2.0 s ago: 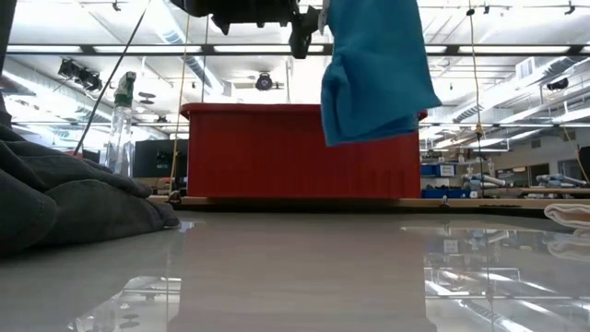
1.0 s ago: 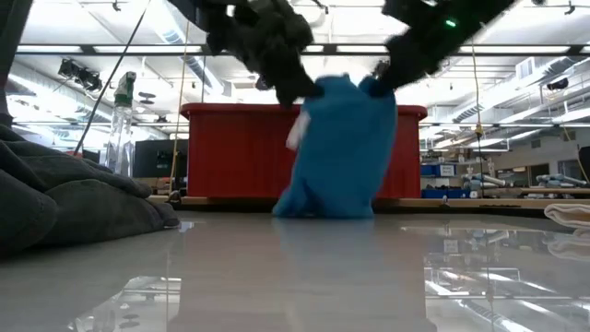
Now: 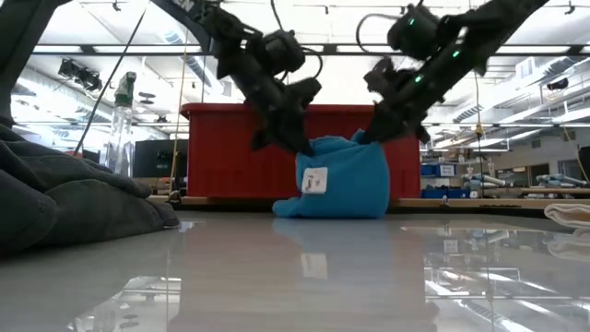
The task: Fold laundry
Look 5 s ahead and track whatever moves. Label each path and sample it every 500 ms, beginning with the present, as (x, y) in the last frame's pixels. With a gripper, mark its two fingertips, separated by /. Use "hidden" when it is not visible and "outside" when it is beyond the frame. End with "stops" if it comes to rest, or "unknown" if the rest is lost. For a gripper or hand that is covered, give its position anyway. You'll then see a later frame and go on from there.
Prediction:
turquoise cloth: (338, 179) (319, 197) (312, 199) (317, 201) (318, 202) (310, 203) (303, 201) (226, 112) (152, 102) (83, 116) (14, 130)
robot's left gripper: (307, 161)/(308, 160) (290, 193)/(292, 192) (293, 188)/(302, 183) (255, 160)/(274, 150) (235, 180)/(271, 159) (241, 223)/(283, 193) (272, 211)/(278, 206) (230, 126)/(233, 122) (42, 92)/(42, 88) outside outside
robot's right gripper: (362, 148)/(364, 149) (337, 147)/(352, 163) (337, 211)/(344, 215) (348, 159)/(354, 168) (372, 150)/(398, 176) (336, 191)/(365, 222) (325, 207)/(327, 210) (268, 117)/(269, 120) (130, 41)/(132, 45) outside (116, 78)/(157, 110)

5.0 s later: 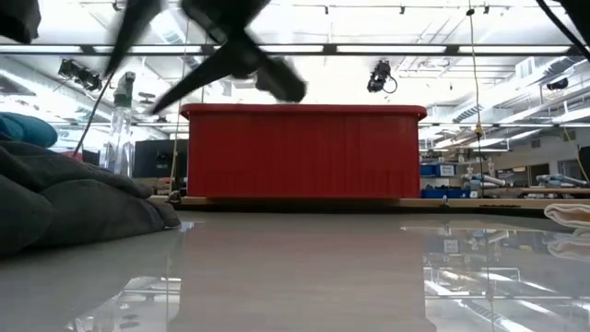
navy cloth: hidden hidden hidden hidden hidden hidden hidden hidden (262, 125) (277, 103) (304, 66)
robot's left gripper: outside (85, 94)/(85, 76) (110, 107)/(117, 111) (176, 99)/(194, 89) (229, 84)/(248, 72) (252, 111)/(267, 103) (249, 149)/(264, 144) (249, 182)/(264, 177) (265, 144)/(266, 143) (277, 48)/(278, 47) (321, 3)/(321, 1)
robot's right gripper: (116, 78)/(157, 110) outside outside outside/(398, 6) (362, 47)/(372, 52) (352, 115)/(362, 117) (351, 117)/(362, 120) (351, 117)/(362, 120) (351, 118)/(362, 121) (347, 65)/(356, 70) (390, 18)/(399, 28)

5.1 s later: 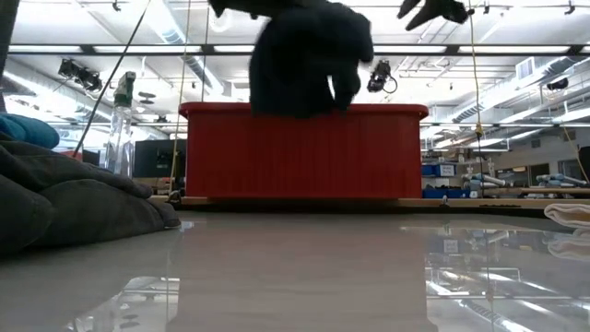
navy cloth: (309, 59) (360, 169) (343, 199) (343, 199) (343, 199) (327, 198) (325, 189) (326, 188) (327, 187) (328, 186) (329, 197)
robot's left gripper: (334, 10)/(334, 8) (384, 111)/(385, 108) (313, 157)/(326, 133) (343, 170)/(355, 143) (343, 208)/(354, 186) (345, 202)/(347, 197) (342, 144)/(343, 142) (314, 28)/(314, 26) (308, 117)/(309, 113) (295, 123)/(300, 101) (223, 131)/(228, 122)
robot's right gripper: (398, 19)/(407, 30) (438, 62)/(446, 79) (438, 114)/(447, 135) (406, 142)/(422, 166) (404, 172)/(425, 195) (365, 181)/(380, 205) (359, 161)/(360, 163) (362, 38)/(363, 39) (421, 119)/(421, 124) (404, 131)/(408, 152) (326, 152)/(322, 162)

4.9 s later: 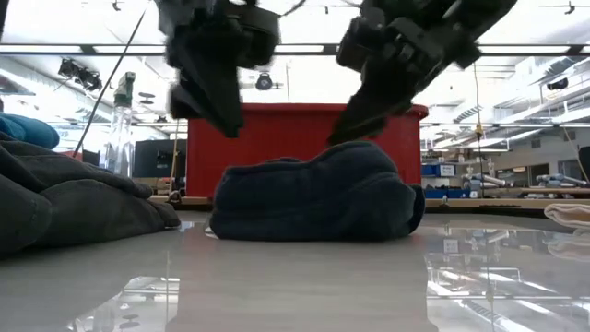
navy cloth: (319, 196) (369, 200) (376, 201) (378, 201) (376, 201) (380, 191) (384, 179) (390, 166) (401, 153) (413, 140) (408, 134)
robot's left gripper: (232, 135)/(236, 125) (214, 132)/(219, 124) (263, 118)/(264, 112) (232, 162)/(236, 154) (218, 168)/(222, 161) (234, 125)/(238, 119) (206, 141)/(209, 135) (259, 84)/(261, 77) (291, 142)/(297, 124) (297, 150)/(308, 133) (325, 140)/(334, 116)
robot's right gripper: (335, 131)/(330, 144) (405, 214)/(408, 215) (371, 106)/(372, 117) (354, 174)/(353, 189) (335, 177)/(335, 181) (337, 171)/(341, 194) (338, 187)/(338, 189) (373, 98)/(374, 100) (383, 61)/(384, 63) (385, 48)/(386, 50) (380, 33)/(380, 35)

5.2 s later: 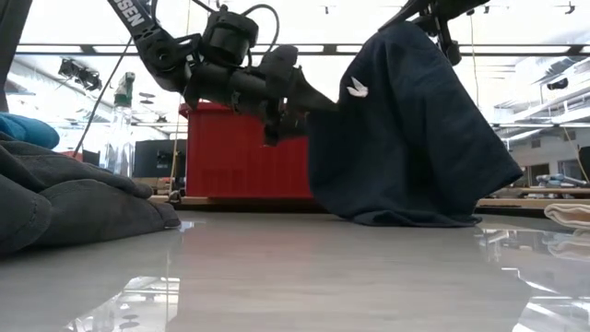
navy cloth: (407, 132) (395, 144) (375, 153) (356, 162) (335, 174) (301, 177) (273, 185) (277, 186) (300, 183) (335, 181) (342, 190)
robot's left gripper: (329, 129)/(339, 108) (325, 111)/(326, 109) (340, 63)/(340, 62) (335, 88)/(336, 87) (318, 111)/(319, 110) (236, 134)/(236, 132) (214, 155)/(215, 154) (221, 154)/(222, 153) (228, 153)/(229, 152) (305, 140)/(306, 138) (321, 160)/(322, 158)
robot's right gripper: (380, 33)/(380, 35) (387, 54)/(388, 56) (365, 60)/(368, 64) (344, 75)/(354, 87) (397, 96)/(402, 101) (376, 148)/(390, 167) (348, 158)/(353, 182) (335, 193)/(342, 210) (344, 143)/(344, 143) (355, 131)/(355, 132) (340, 149)/(342, 151)

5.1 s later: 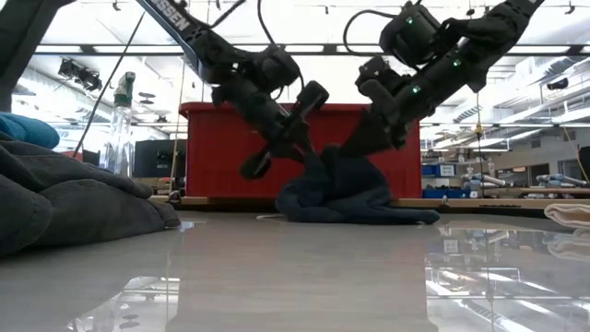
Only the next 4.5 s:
navy cloth: (343, 192) (345, 192) (355, 189) (357, 181) (360, 136) (373, 89) (389, 98) (380, 99) (367, 96) (360, 95)
robot's left gripper: (322, 168)/(323, 167) (329, 165)/(330, 164) (339, 154)/(340, 153) (340, 153)/(343, 149) (322, 73)/(328, 48) (327, 23)/outside (338, 37)/outside (367, 9)/outside outside (354, 36)/(354, 32)
robot's right gripper: (340, 154)/(343, 157) (331, 164)/(342, 172) (327, 156)/(344, 164) (336, 161)/(337, 162) (361, 65)/(361, 66) outside outside outside outside (411, 37)/(410, 54)

